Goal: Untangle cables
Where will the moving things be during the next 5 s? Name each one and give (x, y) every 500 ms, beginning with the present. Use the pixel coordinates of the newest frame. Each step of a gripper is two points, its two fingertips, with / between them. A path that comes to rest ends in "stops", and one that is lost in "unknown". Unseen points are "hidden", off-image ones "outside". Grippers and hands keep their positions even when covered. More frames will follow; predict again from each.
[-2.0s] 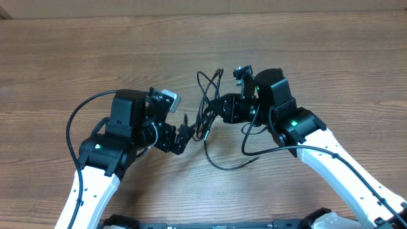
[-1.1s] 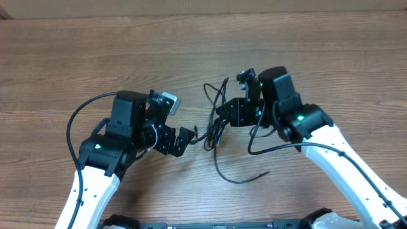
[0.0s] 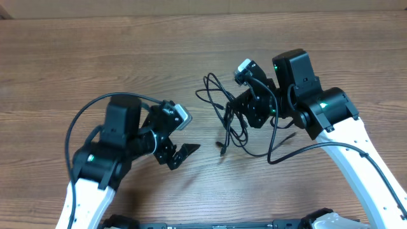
tangled black cables: (231, 118) (222, 132) (222, 141) (220, 147) (215, 149) (206, 136) (201, 114) (197, 97) (200, 91) (204, 92) (207, 95)
robot's left gripper: (178, 118)/(198, 145) (179, 109)/(195, 145) (183, 107)/(192, 146) (194, 112)/(200, 151) (199, 133)/(199, 133) (199, 121)/(199, 121) (184, 89)/(185, 89) (184, 76)/(184, 76) (193, 71)/(193, 71) (197, 74)/(197, 74) (208, 79)/(208, 79)
robot's right gripper: (232, 104)/(232, 104) (225, 118)/(225, 118) (221, 132)/(221, 132) (218, 135)/(218, 135) (218, 135)/(218, 135) (218, 138)/(222, 111) (221, 125)/(238, 106) (220, 124)/(239, 106) (219, 129)/(235, 104) (214, 131)/(221, 97) (206, 130)/(208, 94)

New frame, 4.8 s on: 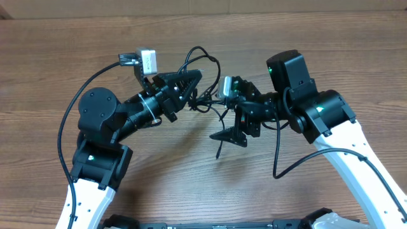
tangled black cables: (205, 92) (209, 98) (209, 103) (210, 112) (219, 101) (224, 89) (224, 76) (220, 74) (219, 75) (221, 76) (222, 77)
robot's left gripper: (200, 73)/(200, 73) (211, 80)/(211, 80) (211, 77)/(211, 78) (202, 74)/(218, 87) (181, 87)/(210, 94) (162, 99)/(194, 99) (180, 87)/(206, 86) (185, 72)/(191, 69) (188, 79)/(192, 74) (194, 85)/(196, 81) (195, 85)/(198, 81)
robot's right gripper: (211, 135)/(215, 98) (205, 126)/(207, 99) (207, 113)/(207, 111) (206, 113)/(206, 113) (208, 112)/(208, 112) (231, 84)/(231, 84) (228, 75)/(228, 75) (227, 70)/(227, 70) (229, 76)/(229, 76) stops

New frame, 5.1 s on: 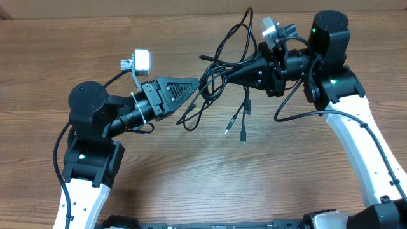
tangled black cables: (222, 78) (222, 79) (222, 81) (221, 85) (220, 87) (212, 90) (194, 97) (197, 90) (215, 94) (212, 99) (214, 104)
robot's left gripper: (196, 85)/(198, 82) (196, 85)/(198, 82) (205, 88)/(208, 85) (215, 93)/(219, 91) (218, 93)/(218, 93) (215, 93)/(215, 93) (193, 100)/(193, 100) (182, 93)/(182, 93) (204, 99)/(204, 99) (200, 102)/(200, 102) (204, 105)/(204, 106)
robot's right gripper: (229, 77)/(229, 77) (225, 80)/(225, 79) (225, 78)/(225, 78) (224, 79)/(224, 78) (224, 80)/(222, 77) (233, 83)/(228, 59) (236, 64)/(250, 63) (246, 85)/(269, 92) (239, 100)/(267, 106) (233, 99)/(263, 102) (221, 97)/(247, 101)

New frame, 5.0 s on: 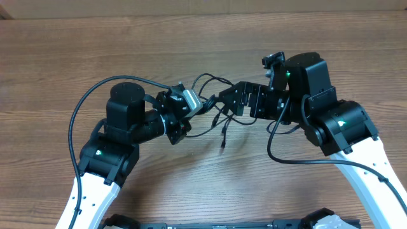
tangled black cables: (214, 104) (217, 109) (220, 106) (214, 104) (206, 104) (210, 110) (213, 115) (212, 118) (210, 120) (212, 122) (214, 122)
robot's left gripper: (204, 105)/(204, 106) (208, 108)/(208, 108) (213, 104)/(213, 104) (214, 100)/(214, 100) (215, 92)/(215, 92) (215, 91)/(216, 91) (214, 94)/(214, 94) (220, 97)/(220, 98) (225, 101)/(225, 101) (226, 98)/(226, 98) (225, 107)/(225, 107)
robot's right gripper: (221, 97)/(247, 101) (215, 102)/(238, 106) (218, 102)/(242, 107) (222, 110)/(247, 116) (227, 109)/(255, 116) (228, 107)/(255, 114) (216, 101)/(240, 106) (219, 95)/(245, 100) (224, 106)/(251, 112) (225, 106)/(253, 113) (220, 84)/(246, 90)

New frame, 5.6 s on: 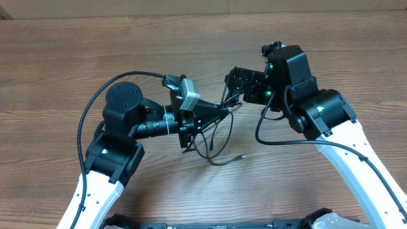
tangled black cables: (216, 123) (235, 121) (236, 123) (233, 123) (231, 123) (229, 122) (225, 122) (218, 119) (213, 123) (209, 127) (205, 130)
robot's left gripper: (227, 112)/(227, 113) (229, 121)/(229, 121) (229, 121)/(229, 122) (220, 112)/(220, 113) (221, 108)/(221, 108) (221, 106)/(221, 106) (221, 102)/(221, 102) (198, 71)/(198, 71) (162, 48)/(166, 50) (134, 70)/(153, 68) (157, 95)/(177, 95)
robot's right gripper: (230, 79)/(259, 84) (248, 81)/(280, 90) (261, 96)/(296, 104) (275, 106)/(310, 119) (262, 103)/(295, 114) (244, 98)/(275, 103) (239, 103)/(270, 105) (241, 109)/(272, 112) (240, 109)/(271, 112) (240, 107)/(270, 109) (239, 104)/(269, 107)

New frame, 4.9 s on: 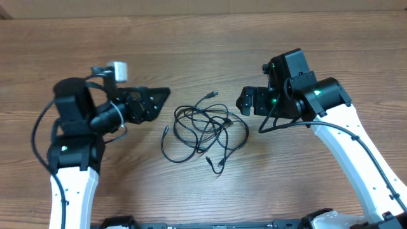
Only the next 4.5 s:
tangled black cables: (205, 130) (205, 130) (205, 130) (205, 130) (205, 130) (203, 130) (197, 121) (190, 111) (190, 116) (197, 127)
robot's left gripper: (151, 91)/(171, 91) (173, 115)/(197, 112) (170, 128)/(193, 119) (173, 129)/(188, 123) (172, 125)/(186, 119) (184, 126)/(186, 126) (188, 121)/(188, 121) (192, 80)/(192, 81) (196, 83)/(196, 83) (197, 84)/(197, 84)
robot's right gripper: (239, 104)/(269, 107) (239, 103)/(269, 107) (239, 103)/(269, 107) (239, 103)/(269, 107) (238, 102)/(269, 106) (238, 102)/(269, 106) (239, 106)/(270, 110) (226, 109)/(253, 107) (217, 106)/(239, 101) (217, 108)/(239, 102)

